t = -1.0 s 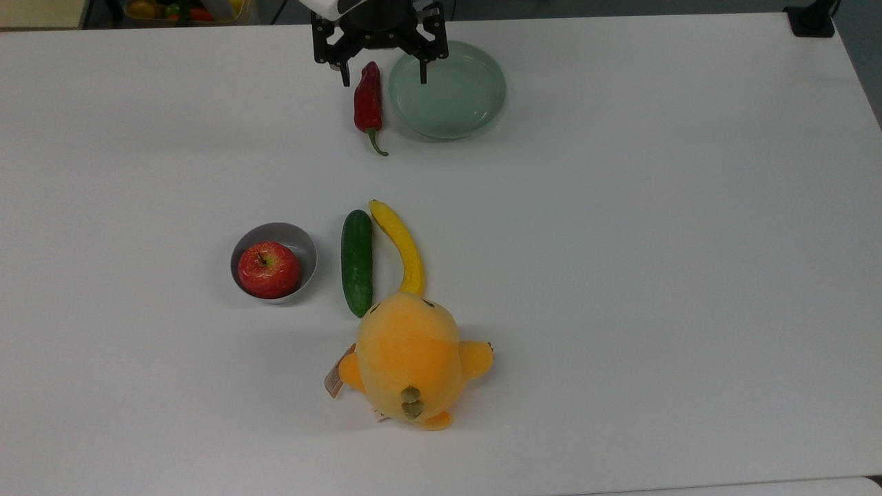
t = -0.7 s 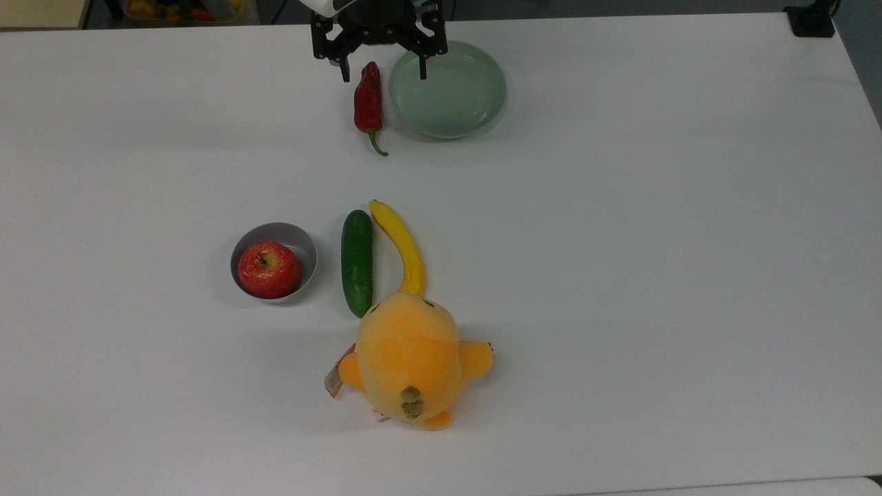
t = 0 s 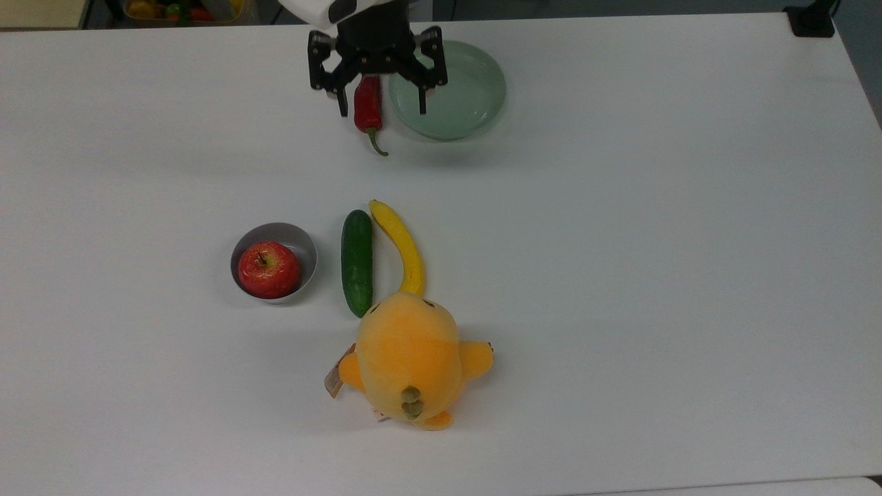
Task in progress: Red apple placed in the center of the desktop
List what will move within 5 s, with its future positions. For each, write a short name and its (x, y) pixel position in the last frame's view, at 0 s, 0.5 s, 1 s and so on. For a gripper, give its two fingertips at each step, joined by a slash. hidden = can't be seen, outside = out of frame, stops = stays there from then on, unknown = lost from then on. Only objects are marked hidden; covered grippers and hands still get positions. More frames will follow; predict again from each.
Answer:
red apple: (269, 270) (269, 270) (269, 270) (269, 270) (267, 270) (257, 269) (254, 267) (250, 264) (255, 209) (297, 165) (314, 170)
gripper: (347, 113)/(419, 111) (318, 184)/(390, 186) (250, 201)/(321, 209) (228, 236)/(296, 243) (231, 257)/(297, 262) (230, 263)/(283, 266) (232, 264)/(280, 267) (223, 260)/(275, 265) (220, 203)/(276, 211) (276, 158)/(326, 152) (289, 169)/(332, 157)

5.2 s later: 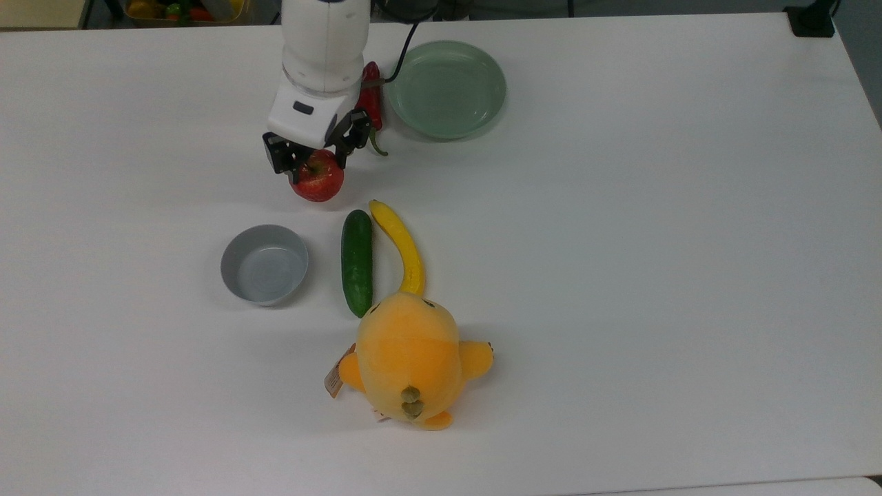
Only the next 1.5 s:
gripper: (295, 178)/(337, 165) (308, 186)/(348, 172) (302, 186)/(355, 166) (287, 158)/(347, 144)

